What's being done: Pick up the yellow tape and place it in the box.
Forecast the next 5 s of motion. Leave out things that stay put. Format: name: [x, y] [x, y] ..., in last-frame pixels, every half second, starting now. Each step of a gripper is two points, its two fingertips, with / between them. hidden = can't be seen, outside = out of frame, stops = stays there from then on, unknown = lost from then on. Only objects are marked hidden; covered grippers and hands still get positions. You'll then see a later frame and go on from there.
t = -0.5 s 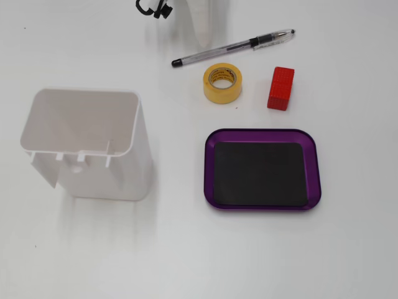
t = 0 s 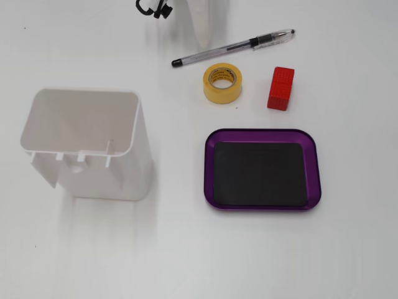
yellow tape roll: [223, 83] [223, 83] [223, 83] [223, 83] [223, 83] [223, 83] [223, 83] [223, 82] [227, 81] [246, 73] [271, 114]
white robot gripper: [205, 47]/[203, 42] [205, 47]/[203, 42] [205, 47]/[203, 42] [204, 47]/[203, 41] [200, 45]/[199, 34] [206, 62]/[202, 44] [212, 74]/[207, 53] [220, 80]/[216, 63] [229, 83]/[226, 68] [243, 72]/[240, 61] [269, 115]/[265, 102]

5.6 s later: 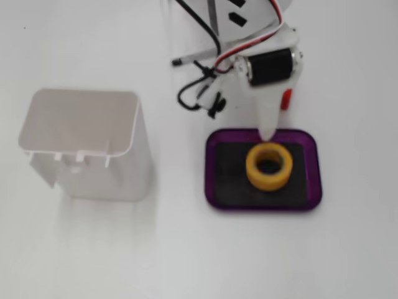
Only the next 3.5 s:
white robot gripper: [267, 140]/[262, 121] [262, 103]/[258, 87] outside outside [212, 50]/[210, 44] stops

